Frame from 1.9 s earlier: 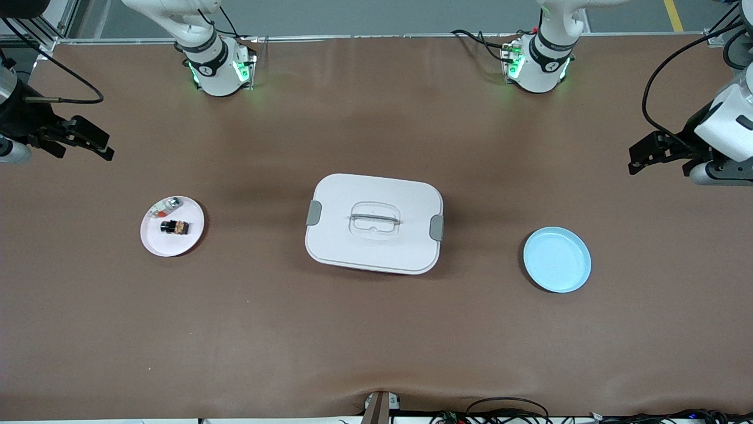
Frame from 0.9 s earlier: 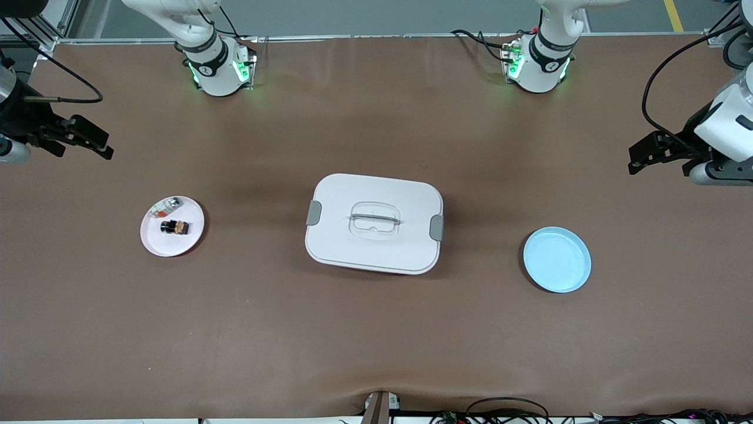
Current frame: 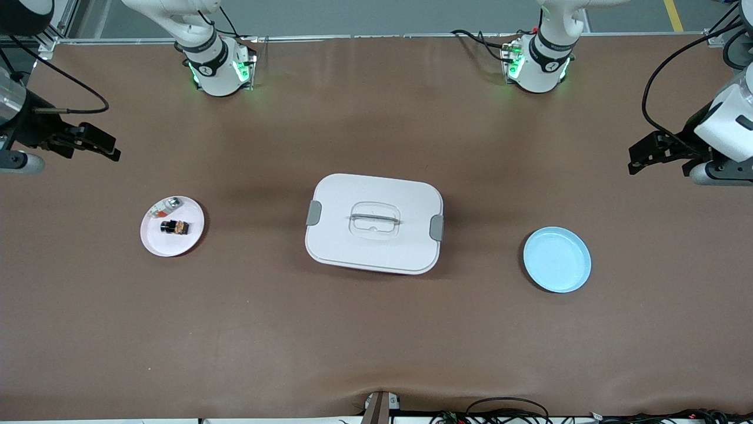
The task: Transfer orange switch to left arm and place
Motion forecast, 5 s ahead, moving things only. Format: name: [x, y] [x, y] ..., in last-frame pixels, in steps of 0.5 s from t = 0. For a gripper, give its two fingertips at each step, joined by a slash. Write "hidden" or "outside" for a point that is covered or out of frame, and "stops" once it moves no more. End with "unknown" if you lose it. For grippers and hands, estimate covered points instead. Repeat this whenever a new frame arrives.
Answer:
robot's right gripper: [74, 154]/[117, 157] [95, 176]/[135, 178] [84, 188]/[125, 192] [92, 200]/[131, 204] [122, 215]/[157, 219] [134, 214]/[165, 219] [149, 218]/[178, 222] [152, 224]/[181, 228] [154, 227]/[183, 231] stops

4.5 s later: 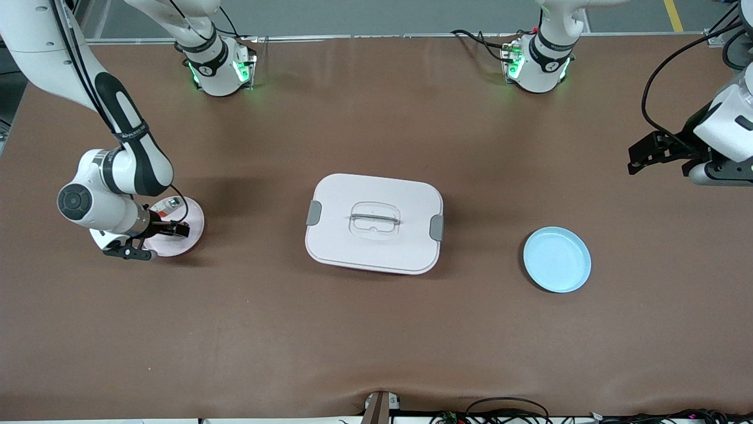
black and orange switch: [174, 227] [174, 227] [174, 227] [174, 227] [170, 224] [184, 214] [232, 210] [281, 206] [335, 213] [367, 219] [383, 220]
robot's left gripper: [631, 171]/[681, 172] [631, 171]/[681, 172] [631, 171]/[681, 172] [631, 171]/[681, 172] [631, 170]/[681, 172] [617, 163]/[664, 169] [576, 145]/[613, 159] [480, 138]/[514, 156] [409, 164]/[441, 179] [378, 187]/[407, 197] [383, 199]/[411, 207]
robot's right gripper: [156, 230]/[184, 234] [157, 230]/[185, 233] [156, 228]/[185, 232] [161, 228]/[183, 231] [156, 220]/[177, 225] [173, 207]/[192, 217] [209, 200]/[226, 216] [274, 191]/[288, 214] [327, 195]/[336, 222] [365, 203]/[370, 232] [381, 203]/[383, 234]

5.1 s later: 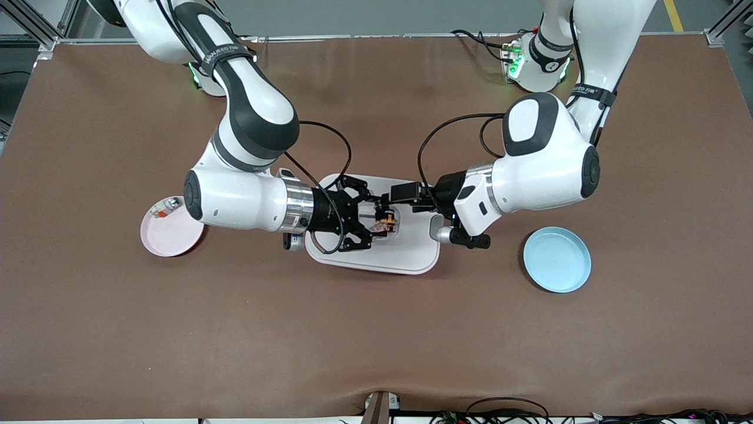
black and orange switch: [385, 220] [391, 219] [398, 217] [401, 217] [402, 217] [407, 217] [436, 206] [495, 176] [540, 153] [561, 150] [579, 169]
robot's left gripper: [383, 200]/[411, 207] [385, 206]/[413, 212] [390, 218]/[417, 224] [393, 222]/[408, 226] [395, 224]/[405, 227] [397, 225]/[407, 229] [426, 213]/[437, 217] [476, 181]/[488, 187] [537, 157]/[551, 158] [561, 164]/[572, 155] [590, 186]/[596, 172]
robot's right gripper: [382, 202]/[384, 233] [390, 203]/[391, 235] [400, 198]/[400, 229] [402, 198]/[401, 230] [404, 200]/[403, 232] [394, 201]/[392, 244] [348, 201]/[352, 244] [271, 195]/[288, 232] [204, 193]/[234, 210] [141, 196]/[178, 199] [112, 185]/[152, 184]

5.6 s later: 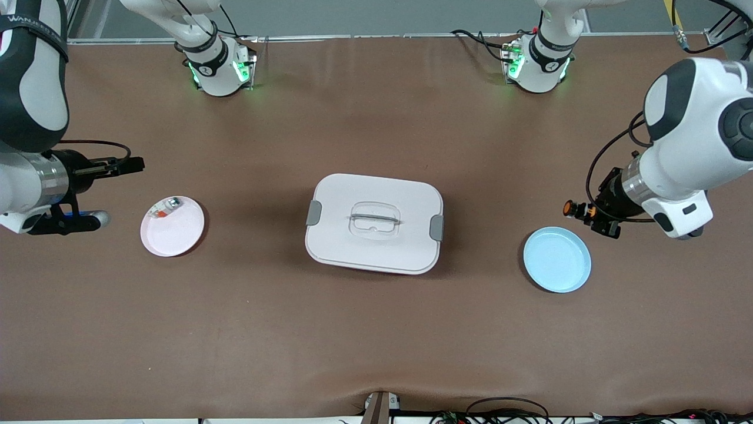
black and orange switch: [575, 210] [574, 230] [571, 243] [568, 249] [565, 254] [562, 253] stops
robot's left gripper: [589, 223]/[591, 209] [584, 242]/[586, 230] [579, 254]/[580, 242] [567, 261]/[568, 249] [572, 263]/[573, 252] [568, 262]/[569, 251] [566, 260]/[566, 249] [566, 264]/[567, 245] [567, 271]/[570, 240] [566, 267]/[585, 242] [557, 259]/[586, 248]
robot's right gripper: [99, 165]/[141, 162] [98, 170]/[141, 165] [68, 166]/[111, 163] [65, 164]/[108, 164] [65, 163]/[110, 166] [50, 168]/[96, 173] [53, 163]/[99, 167] [62, 154]/[107, 158] [66, 151]/[109, 156] [68, 145]/[111, 151] [73, 142]/[116, 148]

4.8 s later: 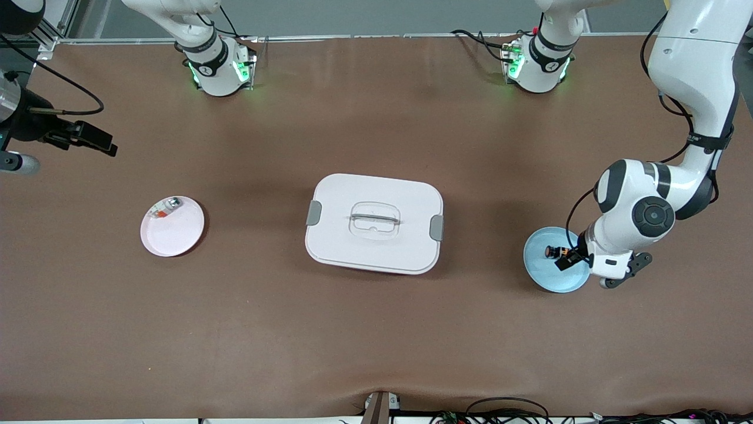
robot's left gripper: [561, 263]/[587, 245] [554, 256]/[585, 250] [559, 256]/[592, 255] [589, 251]/[625, 248] [614, 231]/[656, 227] [620, 219]/[665, 215] [623, 211]/[669, 207] [641, 191]/[689, 186] [647, 173]/[696, 168] stops

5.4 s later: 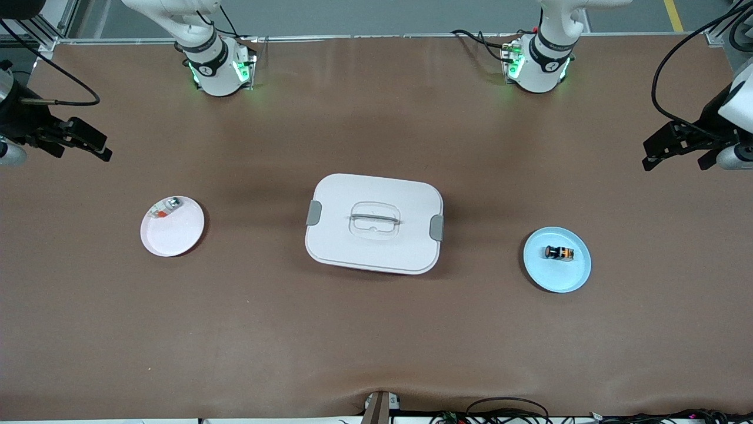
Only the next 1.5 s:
robot's left gripper: [646, 167]/[697, 166] [643, 165]/[693, 164] [635, 158]/[685, 157] [635, 158]/[684, 157]

